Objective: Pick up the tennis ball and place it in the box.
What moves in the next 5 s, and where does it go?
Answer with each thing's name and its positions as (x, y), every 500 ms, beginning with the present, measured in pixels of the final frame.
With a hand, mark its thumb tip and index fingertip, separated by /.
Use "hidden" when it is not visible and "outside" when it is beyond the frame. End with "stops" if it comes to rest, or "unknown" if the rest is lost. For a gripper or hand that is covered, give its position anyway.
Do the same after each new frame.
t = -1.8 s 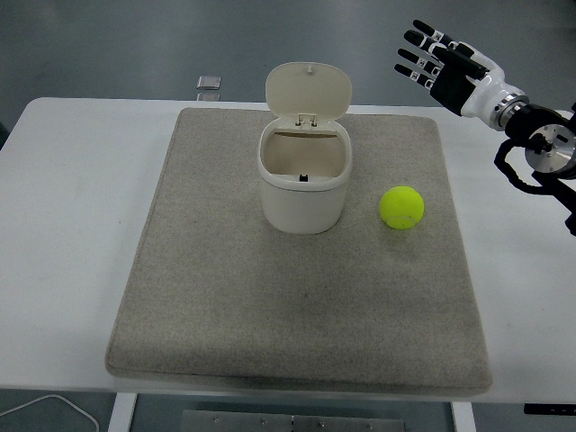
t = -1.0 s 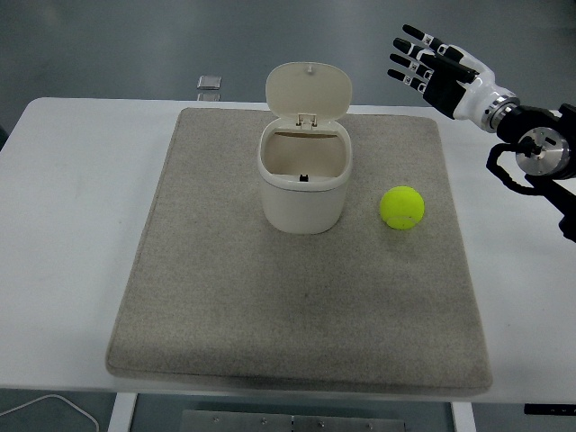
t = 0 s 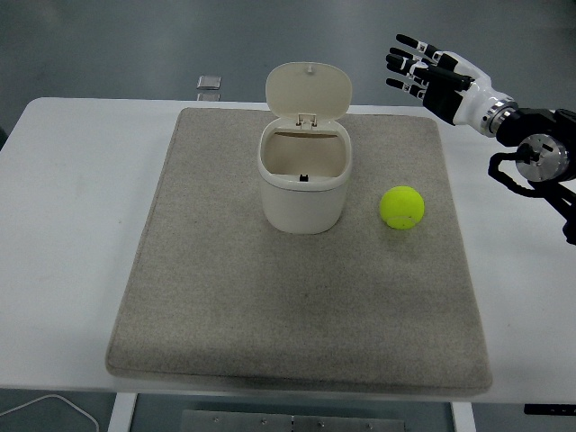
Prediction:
black and white robot hand: (387, 59)/(397, 37) (378, 76)/(388, 44) (368, 112)/(368, 68) (378, 149)/(368, 103) (389, 187)/(367, 139) (397, 207)/(373, 156) (402, 222)/(378, 170) (396, 233)/(373, 180) (398, 235)/(376, 196) (400, 234)/(381, 200) (400, 229)/(381, 196)

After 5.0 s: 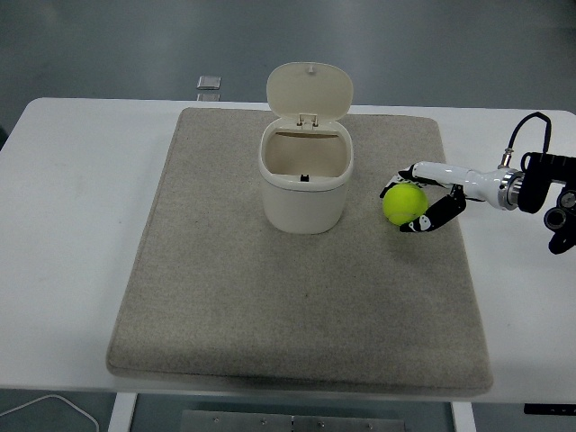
yellow tennis ball: (405, 205) (421, 165) (369, 139) (322, 127) (305, 121) (310, 127) (314, 130) (315, 132) (311, 155) (308, 173) (308, 173)
black and white robot hand: (400, 229)/(381, 196) (416, 192)/(391, 158) (365, 169)/(336, 134) (318, 158)/(288, 121) (299, 152)/(272, 114) (303, 157)/(279, 120) (308, 160)/(284, 124) (311, 163)/(285, 125) (317, 171)/(284, 126) (359, 163)/(322, 110) (389, 155)/(357, 102)

